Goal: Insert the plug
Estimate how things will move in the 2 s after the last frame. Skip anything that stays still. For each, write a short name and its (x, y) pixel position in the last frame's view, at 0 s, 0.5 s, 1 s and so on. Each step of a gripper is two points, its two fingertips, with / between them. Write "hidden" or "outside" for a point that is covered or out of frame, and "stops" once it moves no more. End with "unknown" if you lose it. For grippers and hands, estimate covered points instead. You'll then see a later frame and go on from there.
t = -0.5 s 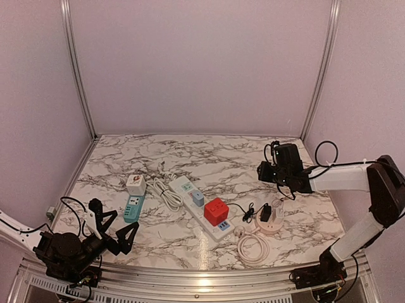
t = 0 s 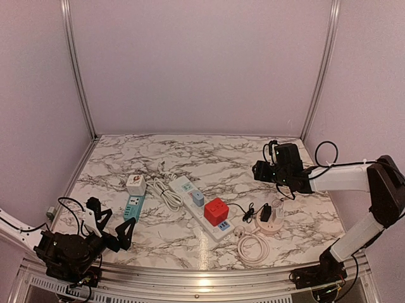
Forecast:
robot's left gripper: (111, 211)/(134, 220) (102, 209)/(127, 213) (99, 206)/(126, 208) (105, 206)/(135, 212) (115, 212)/(147, 226)

